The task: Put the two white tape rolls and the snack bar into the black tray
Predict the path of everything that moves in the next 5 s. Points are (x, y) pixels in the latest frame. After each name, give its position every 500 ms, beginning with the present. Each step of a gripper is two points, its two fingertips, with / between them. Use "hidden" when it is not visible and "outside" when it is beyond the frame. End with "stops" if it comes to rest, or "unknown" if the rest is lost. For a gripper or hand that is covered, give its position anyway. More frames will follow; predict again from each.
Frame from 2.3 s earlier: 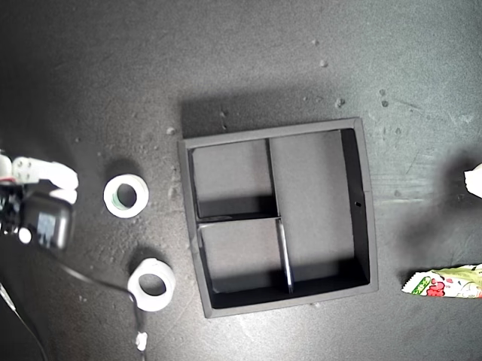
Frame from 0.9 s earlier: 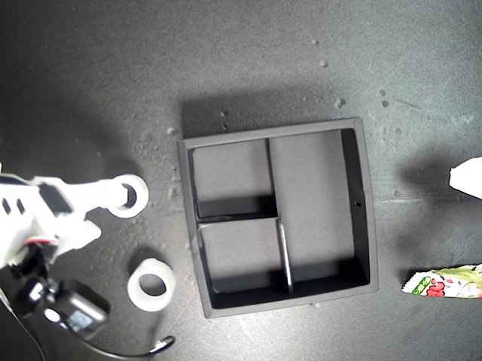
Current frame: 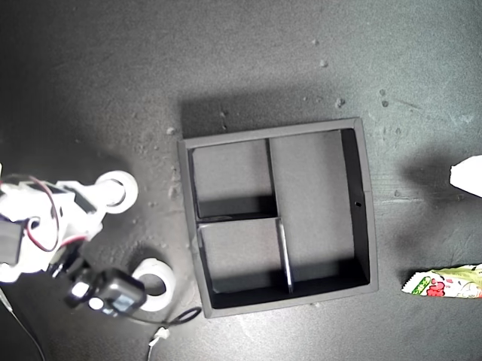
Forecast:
white tape roll with green core: (116, 192) (129, 191) (143, 191) (158, 198) (155, 198) (168, 209) (204, 231) (245, 241) (246, 264) (240, 264) (240, 264)
robot's left gripper: (100, 223)/(113, 202) (112, 201)/(113, 199) (142, 208)/(144, 206) (152, 213)/(154, 210) (148, 212)/(150, 210) (156, 228)/(158, 226) (196, 240)/(198, 237) (227, 257)/(229, 256) (227, 277)/(228, 275) (223, 280)/(238, 267) (227, 248)/(244, 232)
robot's right gripper: (444, 177)/(444, 177) (444, 193)/(444, 193) outside outside outside (457, 275)/(457, 275) (477, 328)/(470, 288) (480, 326)/(474, 285) (480, 309)/(472, 271) (475, 304)/(468, 273) (476, 301)/(475, 298)

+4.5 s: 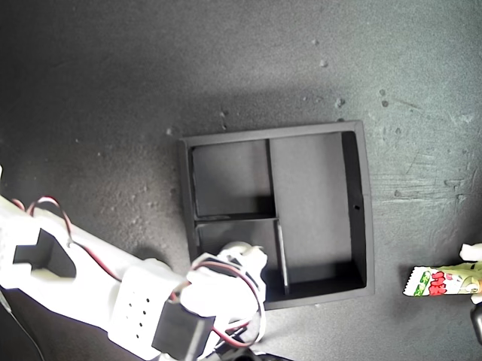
translucent white tape roll: (151, 285) (151, 285) (151, 285) (151, 285) (151, 285) (151, 285) (150, 284) (142, 290) (152, 279) (187, 244) (222, 209)
green wrapped snack bar: (480, 278) (479, 280) (480, 251) (480, 198) (451, 175) (413, 177) (383, 178) (363, 201) (347, 214) (339, 209) (330, 204)
robot's left gripper: (223, 280)/(238, 267) (227, 248)/(244, 232) (118, 244)/(137, 213) (75, 229)/(87, 199) (118, 287)/(131, 268) (130, 311)/(143, 294) (136, 307)/(147, 292) (145, 295)/(146, 293) (141, 317)/(142, 315) (196, 296)/(198, 294) (217, 241)/(218, 239)
robot's right gripper: (475, 304)/(468, 273) (476, 301)/(475, 298) (472, 267)/(471, 264) (479, 189)/(479, 186) (449, 184)/(447, 181) (402, 190)/(399, 188) (372, 190)/(370, 188) (342, 227)/(340, 225) (337, 229)/(332, 226) (341, 225)/(312, 209) (347, 234)/(324, 220)

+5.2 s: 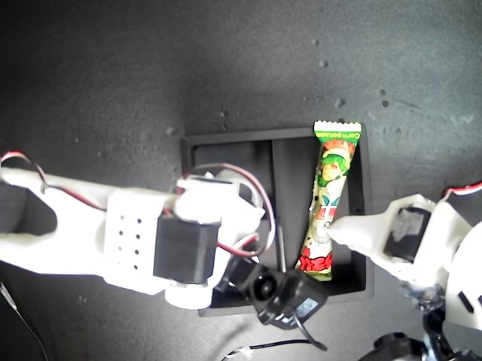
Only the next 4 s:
translucent white tape roll: (236, 195) (233, 174) (232, 169) stops
robot's left gripper: (216, 219)/(217, 217) (212, 189)/(218, 179) (217, 193)/(228, 174) (171, 217)/(177, 207) (79, 212)/(79, 211) (63, 200)/(63, 199) (73, 202)/(73, 201) (74, 204)/(74, 203) (55, 204)/(55, 203)
robot's right gripper: (343, 243)/(337, 238) (360, 296)/(360, 296) (446, 251)/(446, 251) outside outside outside (478, 175)/(478, 175) (457, 185)/(457, 185) (474, 194)/(474, 188)

